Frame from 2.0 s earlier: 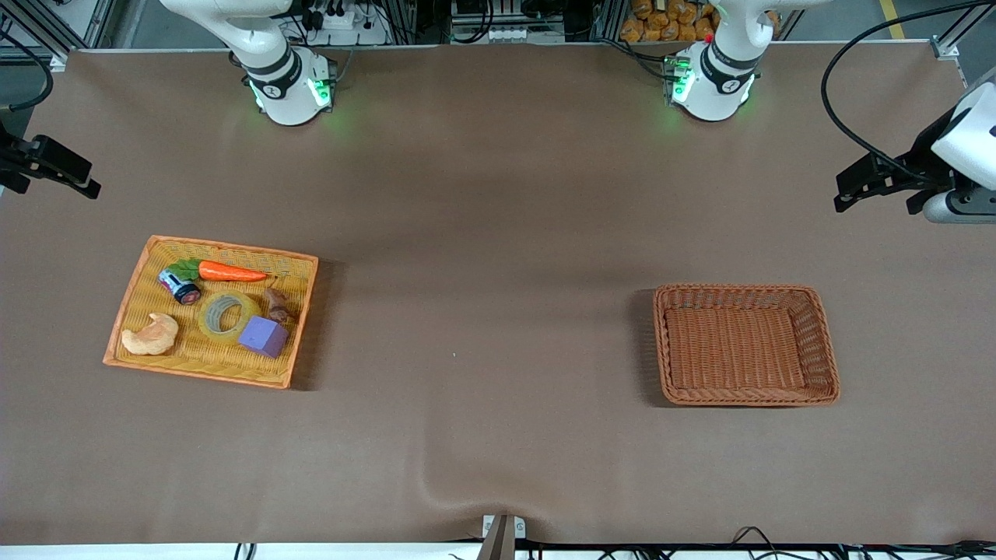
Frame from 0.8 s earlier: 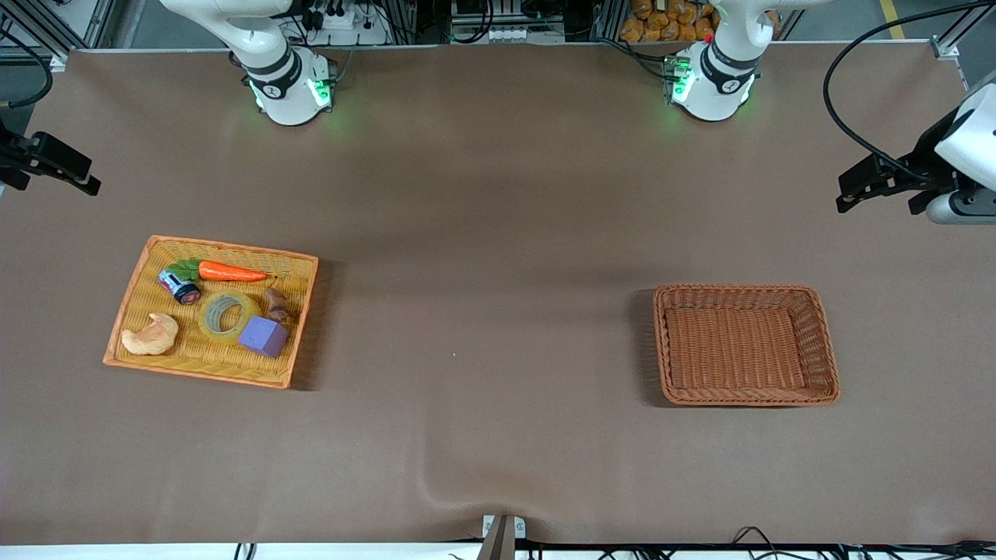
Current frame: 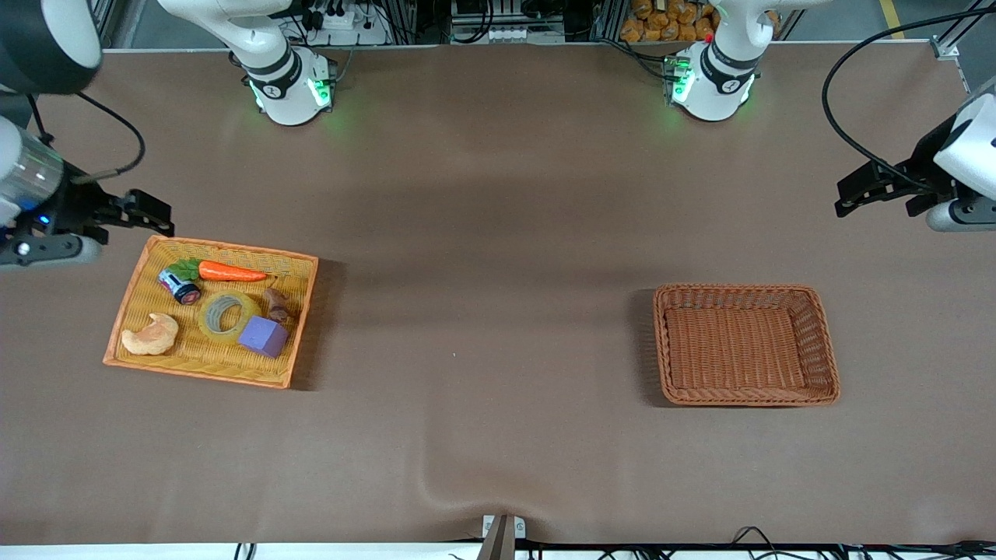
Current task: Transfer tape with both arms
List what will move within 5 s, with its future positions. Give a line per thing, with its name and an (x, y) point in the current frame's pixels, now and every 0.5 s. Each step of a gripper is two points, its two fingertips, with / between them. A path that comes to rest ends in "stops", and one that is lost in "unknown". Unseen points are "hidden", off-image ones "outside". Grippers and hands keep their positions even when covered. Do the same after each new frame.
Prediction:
yellow tape roll: (229, 317) (229, 317) (229, 317) (229, 317) (229, 317) (229, 317) (227, 317) (197, 316) (283, 309) (379, 302) (475, 295)
robot's left gripper: (841, 212)/(906, 210) (863, 217)/(926, 212) (872, 227)/(932, 220) (863, 229)/(923, 222) (858, 229)/(917, 223) (856, 229)/(914, 223) (854, 230)/(913, 224) (850, 231)/(909, 225) (843, 233)/(902, 228) (811, 243)/(868, 239) (737, 263)/(790, 258)
robot's right gripper: (108, 237)/(169, 231) (161, 269)/(215, 255) (194, 297)/(238, 273) (198, 310)/(236, 284) (211, 317)/(246, 291) (228, 312)/(256, 290) (236, 304)/(244, 298) (203, 298)/(212, 290) (341, 283)/(352, 278) (483, 288)/(494, 287) (496, 296)/(512, 296)

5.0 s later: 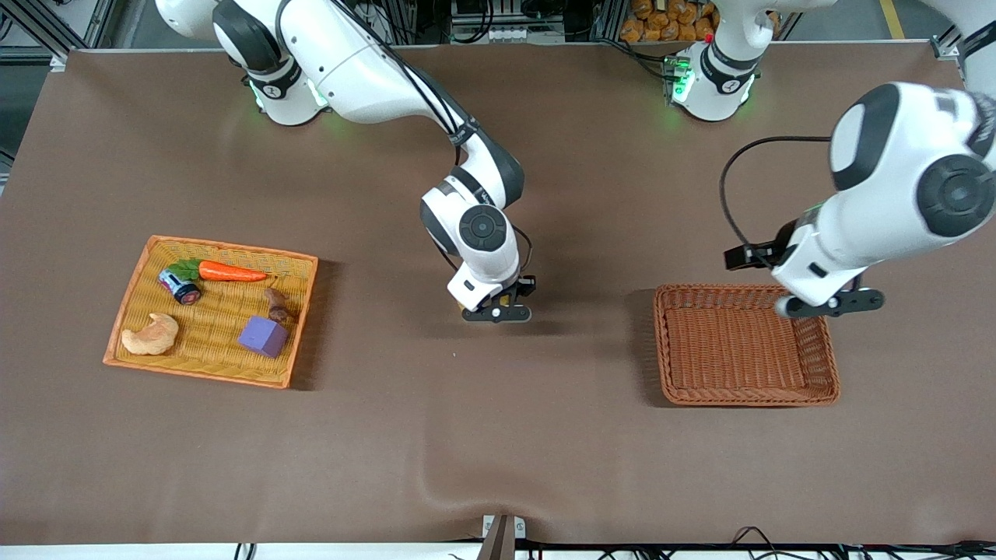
yellow tape roll: (482, 294) (482, 294) (482, 294) (482, 295) (482, 295) (483, 296) (494, 304) (541, 321) (639, 335) (730, 344) (782, 325)
robot's left gripper: (732, 265)/(785, 259) (668, 276)/(717, 266) (575, 292)/(617, 275) (519, 303)/(554, 279) (484, 291)/(518, 270) (491, 292)/(516, 276) (499, 291)/(507, 286) (554, 311)/(561, 303) (662, 336)/(668, 327) (743, 330)/(751, 321) (805, 312)/(813, 304)
robot's right gripper: (495, 297)/(513, 297) (460, 288)/(507, 288) (329, 280)/(382, 286) (175, 256)/(231, 254) (53, 206)/(117, 201) (28, 189)/(92, 189) (35, 189)/(99, 190) stops

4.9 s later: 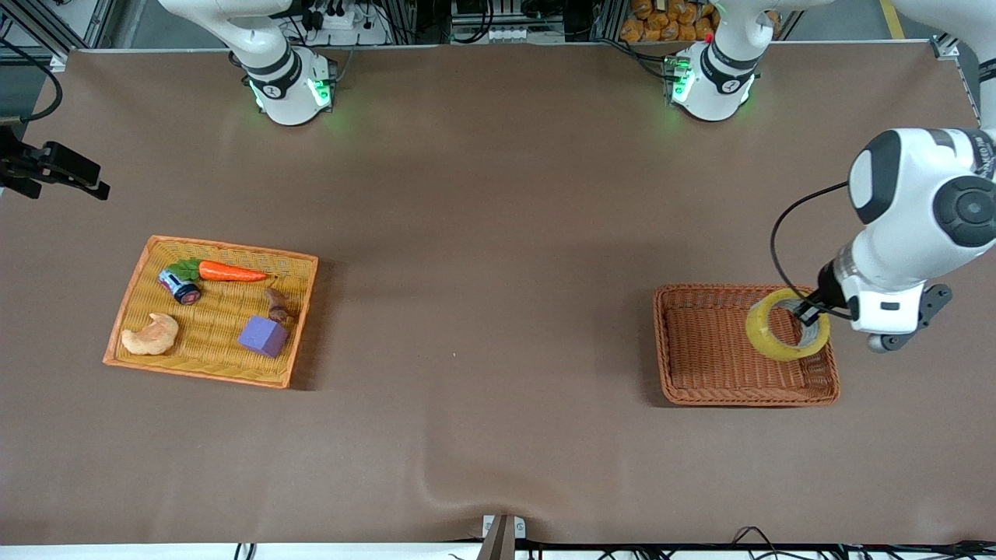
yellow tape roll: (787, 325) (762, 324) (753, 333) (745, 344) stops
robot's left gripper: (800, 314)/(808, 306) (777, 313)/(784, 306) (760, 324)/(766, 318) (756, 336)/(763, 329) (757, 350)/(784, 322) (789, 314)/(831, 293) (791, 255)/(845, 248) (806, 200)/(869, 202) (835, 195)/(898, 195) stops
robot's right gripper: (42, 193)/(105, 194) (41, 195)/(105, 195) (38, 200)/(102, 200) (38, 201)/(102, 202) (37, 202)/(101, 204) (39, 199)/(102, 201) (45, 202)/(108, 203) (29, 200)/(94, 203) (25, 200)/(90, 203) stops

